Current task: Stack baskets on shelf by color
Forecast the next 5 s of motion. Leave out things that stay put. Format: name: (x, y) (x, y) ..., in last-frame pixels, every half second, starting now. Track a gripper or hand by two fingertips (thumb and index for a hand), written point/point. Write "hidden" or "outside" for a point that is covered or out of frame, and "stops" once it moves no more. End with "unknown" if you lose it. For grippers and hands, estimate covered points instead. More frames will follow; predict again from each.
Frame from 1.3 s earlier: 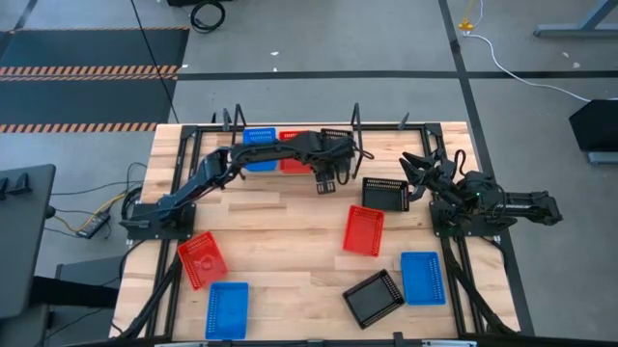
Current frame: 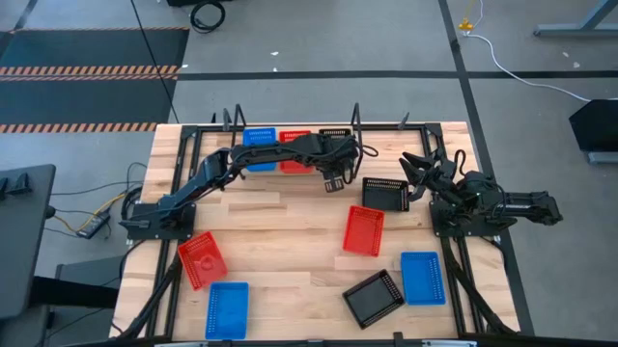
robot's left gripper: (333, 163)/(335, 170) (332, 161)/(334, 168) (336, 159)/(338, 166) (334, 175)/(336, 183) (308, 205)/(309, 212) (292, 209)/(294, 217) (296, 191)/(298, 198) (292, 172)/(295, 179) (289, 154)/(292, 162) (283, 163)/(285, 171) (278, 188)/(279, 196)
robot's right gripper: (400, 158)/(403, 152) (400, 159)/(402, 153) (399, 160)/(402, 154) (388, 176)/(389, 170) (379, 187)/(380, 180) (381, 185)/(381, 179) (373, 187)/(374, 180) (361, 190)/(363, 183) (365, 225)/(366, 218) (361, 260)/(361, 252) (361, 262)/(364, 246)

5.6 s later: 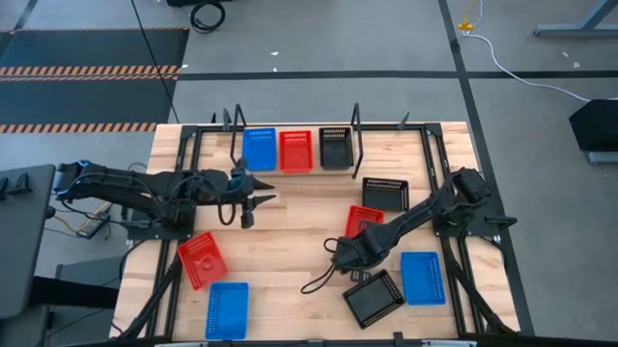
red plastic basket: (364, 230) (336, 222) (298, 177) (290, 143) (291, 134) (296, 134) (297, 139) (297, 145) stops
robot's left gripper: (275, 187)/(276, 195) (272, 183)/(273, 191) (267, 183)/(268, 191) stops
robot's right gripper: (359, 257)/(360, 253) (333, 253)/(333, 253) (301, 201)/(301, 201) (290, 162)/(290, 161) (292, 159)/(292, 159) (296, 156)/(296, 156) (297, 160)/(297, 159) (297, 162)/(297, 157) (296, 164)/(297, 158) (311, 184)/(312, 179) (355, 204)/(359, 199)

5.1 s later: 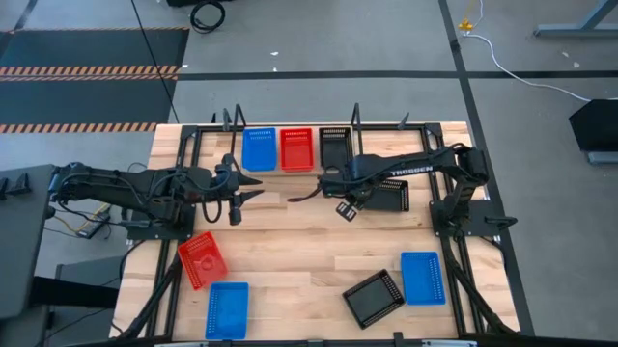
black plastic basket: (385, 195) (388, 193) (393, 190) (400, 187) (401, 188) (392, 197) (383, 206) (378, 211) (377, 211) (373, 209) (359, 218)
robot's right gripper: (359, 202)/(363, 197) (364, 205)/(368, 201) (364, 205)/(369, 201) (375, 195)/(379, 191) (380, 196)/(388, 189) (374, 217)/(379, 211) (351, 239)/(351, 239) (354, 227)/(356, 223) (355, 234)/(361, 224) (359, 232)/(362, 226) (345, 242)/(346, 242)

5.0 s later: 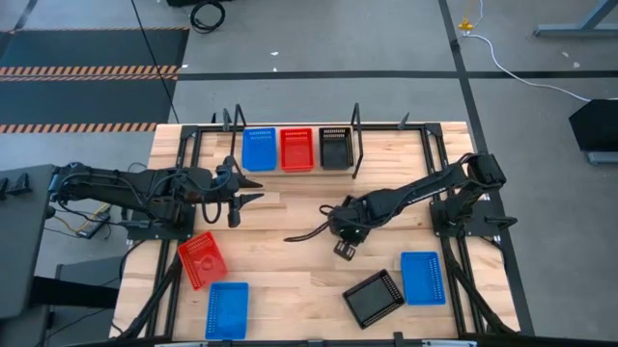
black plastic basket: (359, 218) (323, 203) (328, 178) (333, 154) (335, 143) (336, 141) (336, 139) (335, 142) stops
person's hand: outside outside outside outside outside outside (573, 168)/(576, 179) (545, 69)/(549, 80) (582, 35)/(589, 43) (609, 65)/(614, 74) (592, 59)/(593, 70)
robot's right gripper: (345, 242)/(346, 242) (317, 228)/(317, 228) (325, 187)/(325, 187) (334, 164)/(334, 164) (335, 162)/(335, 162) (336, 162)/(336, 162) (335, 160)/(335, 160) (334, 161)/(334, 158) (334, 162)/(335, 157) (338, 194)/(339, 189) (374, 244)/(375, 238)

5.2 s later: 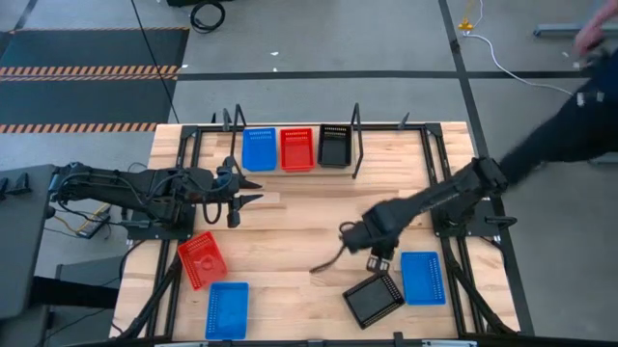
blue plastic basket: (423, 278) (423, 278) (423, 278) (423, 276) (423, 275) (423, 274) (430, 268) (395, 250) (338, 233) (302, 207) (288, 176)
robot's left gripper: (262, 187)/(263, 195) (262, 187)/(263, 195) (262, 187)/(263, 195) (262, 195)/(263, 203) (262, 201)/(262, 209) (262, 201)/(262, 209) (261, 200)/(262, 208) (263, 199)/(263, 207) (262, 198)/(263, 207) (262, 195)/(263, 203) (263, 193)/(265, 201)
robot's right gripper: (385, 255)/(387, 249) (407, 283)/(410, 277) (418, 311)/(420, 300) (426, 304)/(428, 290) (423, 306)/(426, 294) (429, 303)/(431, 293) (431, 293)/(431, 293) (397, 278)/(398, 277) (343, 264)/(343, 264) (304, 231)/(304, 231) (287, 197)/(287, 197)

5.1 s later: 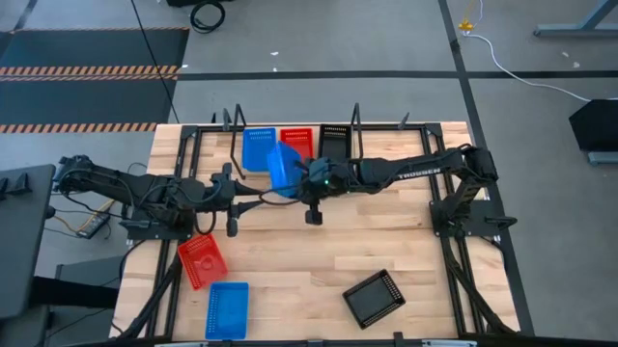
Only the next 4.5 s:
blue plastic basket: (286, 170) (289, 187) (292, 204) (295, 218) (295, 218) (296, 216) (295, 215) (288, 212) (275, 192) (267, 177)
robot's left gripper: (263, 193)/(265, 201) (263, 189)/(265, 198) (263, 190)/(265, 199) (268, 212)/(267, 221) (287, 231)/(285, 243) (289, 227)/(289, 240) (288, 225)/(288, 240) (290, 228)/(290, 235) (292, 219)/(292, 219) (265, 184)/(265, 185)
robot's right gripper: (289, 199)/(289, 198) (311, 241)/(311, 241) (301, 242)/(301, 237) (311, 239)/(311, 226) (348, 236)/(351, 222) (367, 237)/(371, 221) (368, 233)/(372, 217) (368, 232)/(372, 217) (363, 217)/(368, 202) (361, 213)/(366, 197)

